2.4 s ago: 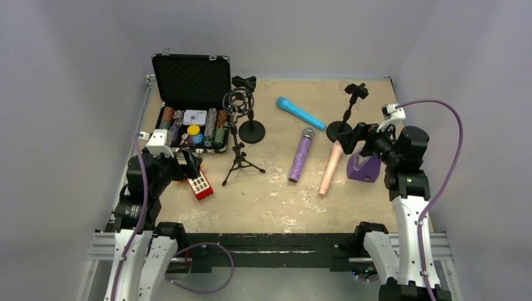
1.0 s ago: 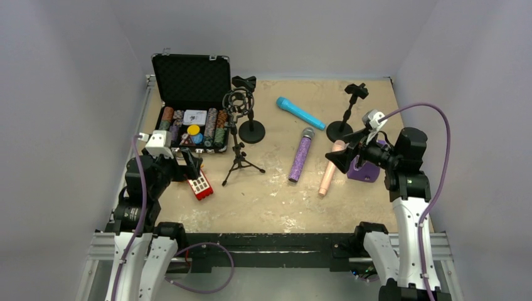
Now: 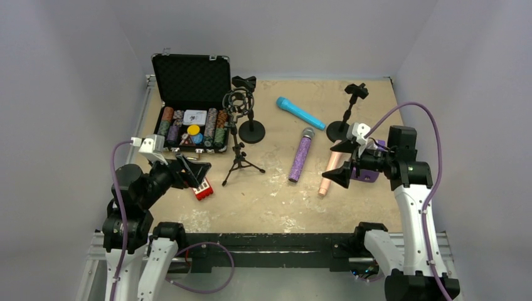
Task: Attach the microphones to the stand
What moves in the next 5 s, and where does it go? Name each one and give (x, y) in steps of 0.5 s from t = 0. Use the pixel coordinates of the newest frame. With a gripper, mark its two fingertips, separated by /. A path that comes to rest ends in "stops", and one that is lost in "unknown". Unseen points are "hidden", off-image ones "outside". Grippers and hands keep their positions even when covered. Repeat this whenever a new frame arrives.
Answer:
robot's left gripper: (188, 161)/(209, 163) (190, 162)/(211, 164) (192, 162)/(212, 165) (196, 163)/(214, 168) (201, 164)/(219, 169) (202, 166)/(219, 171) (200, 169)/(218, 172) (199, 169)/(217, 172) (199, 171)/(217, 174) (199, 172)/(217, 176) (203, 172)/(219, 177)
robot's right gripper: (323, 173)/(331, 149) (317, 181)/(320, 154) (314, 184)/(316, 157) (313, 186)/(314, 159) (314, 175)/(320, 152) (298, 163)/(311, 150) (289, 157)/(308, 153) (289, 160)/(310, 158) (289, 160)/(310, 158) (294, 159)/(304, 159) (292, 167)/(300, 165)

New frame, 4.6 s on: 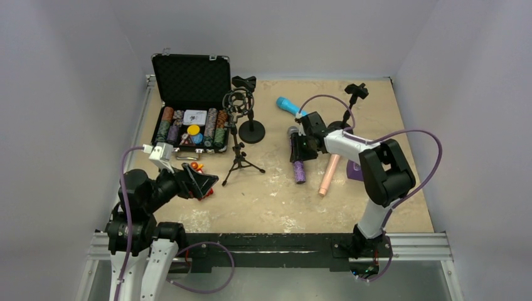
purple glitter microphone: (297, 155) (295, 159) (299, 155) (303, 153) (304, 155) (306, 158) (306, 160) (306, 158) (305, 151) (300, 145) (299, 144)
robot's left gripper: (199, 173)/(217, 176) (206, 171)/(220, 177) (210, 168)/(221, 178) (222, 168)/(229, 181) (241, 167)/(248, 181) (259, 160)/(268, 172) (270, 148)/(283, 157) (289, 139)/(304, 148) (302, 140)/(310, 143) (297, 135)/(306, 139) (287, 129)/(303, 140)
robot's right gripper: (293, 161)/(301, 160) (290, 165)/(298, 163) (297, 162)/(303, 159) (302, 162)/(305, 157) (304, 165)/(306, 158) (306, 169)/(306, 161) (307, 172)/(306, 164) (308, 170)/(306, 163) (308, 164)/(305, 157) (302, 174)/(297, 157) (299, 171)/(297, 162)

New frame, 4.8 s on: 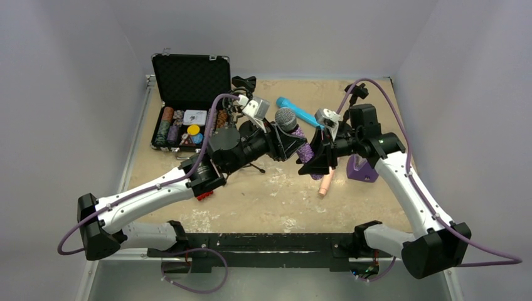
purple glitter microphone: (298, 143) (301, 145) (296, 136) (293, 139) (287, 144) (237, 151) (216, 127) (212, 101) (208, 89) (204, 83) (202, 81)
robot's left gripper: (296, 132)/(305, 138) (236, 126)/(256, 144) (273, 143)/(286, 164) (289, 128)/(302, 143) (296, 128)/(303, 135) (239, 142)/(246, 152) (217, 115)/(229, 124) (212, 87)/(226, 94) (210, 75)/(223, 82) (205, 70)/(217, 76) (203, 69)/(216, 74)
robot's right gripper: (299, 170)/(297, 162) (302, 172)/(300, 162) (297, 164)/(294, 156) (295, 169)/(292, 160) (295, 171)/(291, 161) (304, 190)/(300, 164) (306, 198)/(303, 174) stops

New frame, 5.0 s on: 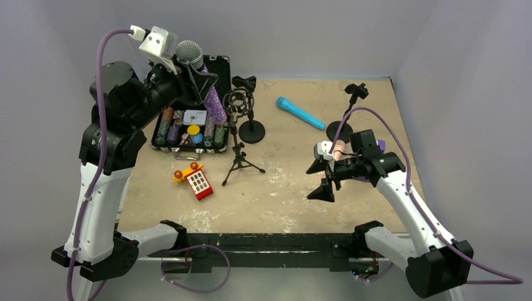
purple glitter microphone: (202, 81) (205, 67) (222, 55) (224, 57) (224, 62) (224, 64) (224, 63) (225, 61) (227, 63) (228, 68) (233, 84)
robot's left gripper: (203, 69)/(216, 74) (207, 54)/(219, 59) (223, 43)/(234, 47) (226, 48)/(236, 51) (225, 50)/(236, 54) (225, 53)/(235, 57) (226, 52)/(236, 57) (227, 49)/(237, 54) (229, 50)/(239, 55) (231, 56)/(240, 62) (234, 78)/(241, 86)

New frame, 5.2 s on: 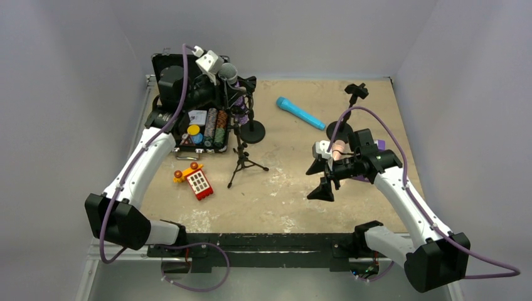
robot's left gripper: (237, 84)/(244, 91) (236, 91)/(244, 98) (227, 88)/(244, 98) (204, 89)/(228, 100) (183, 129)/(209, 139) (187, 159)/(210, 168) (190, 164)/(213, 172) stops
robot's right gripper: (307, 197)/(306, 174) (307, 197)/(306, 174) (308, 197)/(306, 174) (308, 197)/(306, 174) (310, 198)/(309, 174) (315, 179)/(317, 151) (321, 173)/(324, 144) (326, 166)/(332, 137) (327, 163)/(335, 135) stops

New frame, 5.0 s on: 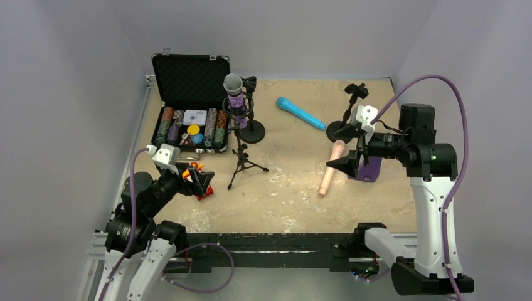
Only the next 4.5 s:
robot's right gripper: (327, 162)/(335, 134) (327, 161)/(334, 134) (327, 159)/(335, 132) (329, 153)/(339, 128) (330, 152)/(340, 127) (332, 148)/(343, 124) (334, 141)/(349, 119) (336, 137)/(352, 116) (339, 132)/(358, 113) (344, 123)/(366, 108)

